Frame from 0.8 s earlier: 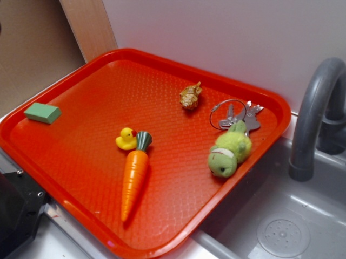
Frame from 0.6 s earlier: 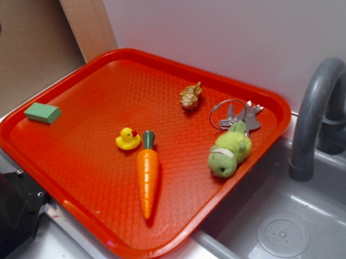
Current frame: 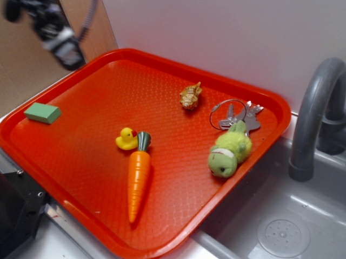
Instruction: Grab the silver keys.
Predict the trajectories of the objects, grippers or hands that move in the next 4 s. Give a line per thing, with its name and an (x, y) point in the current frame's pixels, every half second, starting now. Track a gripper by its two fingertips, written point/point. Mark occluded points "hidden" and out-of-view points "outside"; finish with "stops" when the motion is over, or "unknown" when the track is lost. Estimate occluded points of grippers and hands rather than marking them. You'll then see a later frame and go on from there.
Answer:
silver keys on wire ring: (238, 117) (238, 117) (238, 117) (238, 117) (238, 117) (234, 117) (204, 106) (161, 78) (119, 50)
robot's right gripper: (67, 37)/(78, 57) (159, 63)/(164, 84) (179, 73)/(182, 95) (203, 100)/(210, 122) (235, 108)/(238, 121) (239, 116)/(241, 123) (199, 52)/(202, 58) (147, 19)/(157, 20) (123, 12)/(133, 12)

